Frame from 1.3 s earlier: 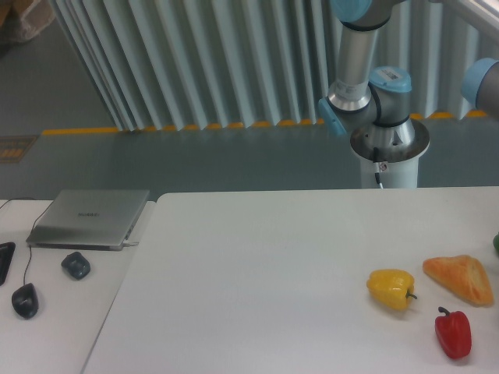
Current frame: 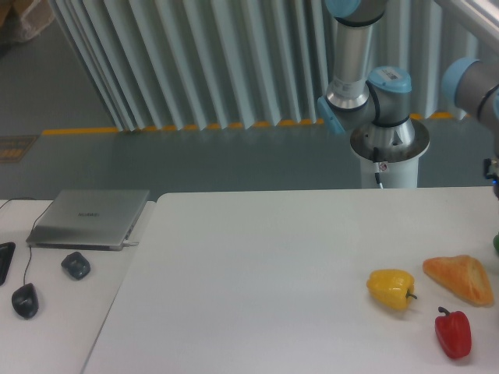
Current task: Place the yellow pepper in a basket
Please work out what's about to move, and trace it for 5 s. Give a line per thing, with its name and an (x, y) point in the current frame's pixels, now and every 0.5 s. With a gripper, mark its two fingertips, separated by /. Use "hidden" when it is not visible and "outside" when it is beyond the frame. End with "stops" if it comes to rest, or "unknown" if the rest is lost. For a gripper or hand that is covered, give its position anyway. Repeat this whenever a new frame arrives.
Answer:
yellow bell pepper: (391, 289) (391, 289) (391, 289) (391, 289) (391, 289) (392, 288) (391, 286) (391, 285) (390, 284) (456, 248) hidden
gripper: outside (455, 265)/(452, 228) (394, 296)/(396, 259) (397, 303)/(400, 265) (397, 300)/(402, 261) (399, 296)/(404, 257) (400, 298)/(404, 259) (401, 308)/(405, 271) (402, 294)/(404, 277) (472, 239)/(466, 225) outside

